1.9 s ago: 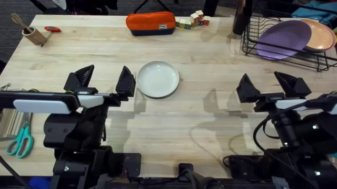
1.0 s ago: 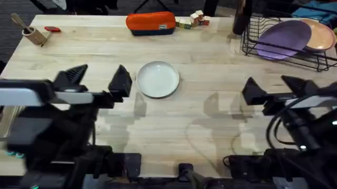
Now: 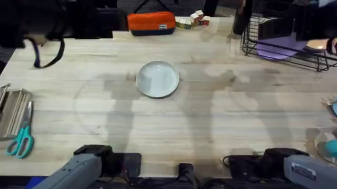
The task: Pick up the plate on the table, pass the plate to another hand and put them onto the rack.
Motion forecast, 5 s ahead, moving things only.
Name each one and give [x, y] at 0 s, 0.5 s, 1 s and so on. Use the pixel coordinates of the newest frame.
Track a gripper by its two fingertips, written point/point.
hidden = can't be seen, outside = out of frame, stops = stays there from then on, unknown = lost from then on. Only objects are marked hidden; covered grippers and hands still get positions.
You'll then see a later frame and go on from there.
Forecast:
light grey plate: [158, 79] [158, 79] [158, 79] [158, 79] [158, 79] [158, 79] [157, 79] [154, 79] [153, 78] [154, 76] [154, 62]
robot's left gripper: [84, 25]/[118, 24] [94, 38]/[125, 38] [98, 51]/[127, 50] [110, 62]/[135, 61] [119, 69]/[142, 68] [124, 72]/[146, 73] [125, 74]/[146, 75] [128, 74]/[144, 75] [137, 74]/[137, 74] [137, 71]/[137, 71] [135, 51]/[135, 51]
robot's right gripper: [264, 32]/[299, 28] [264, 30]/[299, 26] [264, 29]/[299, 25] [264, 29]/[300, 25] [262, 31]/[297, 27] [262, 31]/[297, 27] [262, 31]/[297, 27] [262, 30]/[297, 26] [263, 29]/[297, 25] [264, 23]/[299, 19] [257, 28]/[290, 24]

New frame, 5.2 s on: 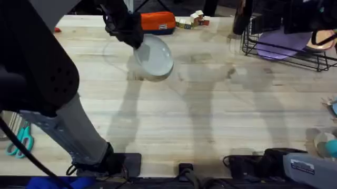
light grey plate: [153, 55] [167, 40] [176, 29] stops
robot's left gripper: [136, 45]/[136, 45] [149, 32]/[149, 32] [154, 23]/[154, 23] [155, 23]/[155, 23] [155, 23]/[155, 22] [155, 23]/[155, 23] [155, 23]/[155, 23] [155, 23]/[155, 23] [155, 23]/[155, 23] [155, 23]/[155, 23] [150, 26]/[162, 18]
robot's right gripper: [257, 27]/[289, 23] [242, 19]/[273, 12] [227, 16]/[258, 11] [216, 9]/[243, 12] [213, 8]/[240, 12] [201, 19]/[225, 22] [194, 23]/[216, 27] [193, 21]/[211, 25] [196, 24]/[204, 26] [199, 25]/[199, 25] [199, 25]/[199, 25]

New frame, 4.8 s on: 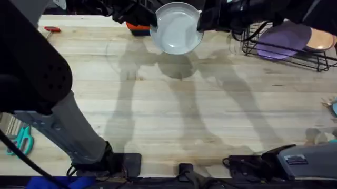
light grey plate: [176, 28] [179, 33] [184, 37] [206, 39] [254, 18] [292, 6] [313, 1] hidden hidden [305, 2] [299, 8]
robot's left gripper: [155, 23]/[155, 22] [147, 29]/[165, 15] [128, 25]/[149, 14] [99, 11]/outside stops
robot's right gripper: [199, 25]/[199, 25] [200, 25]/[200, 25] [202, 26]/[202, 26] [222, 26]/[222, 26] outside outside outside outside outside outside outside

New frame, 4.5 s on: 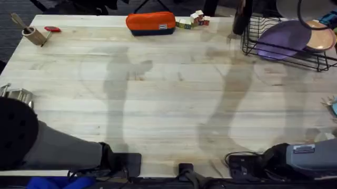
light grey plate: [305, 2] [299, 8] [292, 13] [286, 19] [284, 25] [283, 27] [283, 27] [284, 27] [292, 20] [286, 29] [284, 32]
robot's right gripper: outside outside outside outside [299, 5]/[299, 5] [295, 6]/[296, 4] [295, 6]/[298, 1] [296, 6]/[300, 0] outside [301, 8]/outside [297, 14]/[304, 3]

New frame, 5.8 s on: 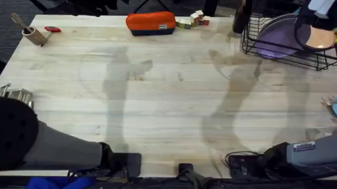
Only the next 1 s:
robot's right gripper: [300, 8]/[300, 8] outside outside

